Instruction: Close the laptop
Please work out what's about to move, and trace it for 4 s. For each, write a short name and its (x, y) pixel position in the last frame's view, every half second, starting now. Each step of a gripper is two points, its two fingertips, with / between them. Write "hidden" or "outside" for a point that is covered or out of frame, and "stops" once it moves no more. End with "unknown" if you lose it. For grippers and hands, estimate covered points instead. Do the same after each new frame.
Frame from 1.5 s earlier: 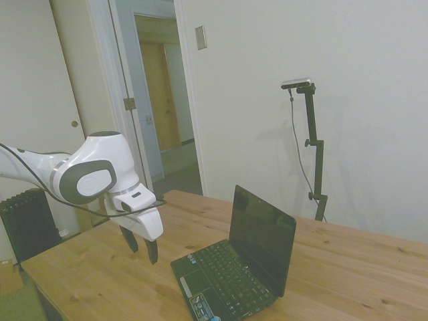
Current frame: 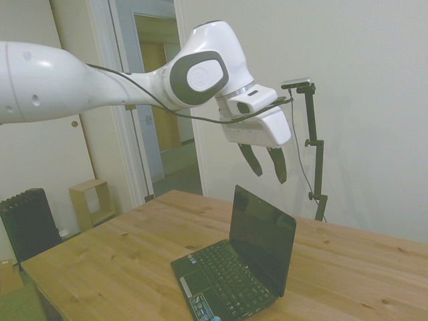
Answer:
black laptop: (241, 261) (241, 261) (241, 261) (241, 261) (241, 261) (237, 264) (227, 272) (222, 279) (223, 282)
gripper: (283, 180)/(262, 174) (297, 201)/(276, 191) (288, 226)/(268, 213) (293, 226)/(276, 214) (286, 220)/(279, 216) (272, 212)/(271, 212) (226, 220)/(226, 220) (186, 261)/(186, 261) unknown

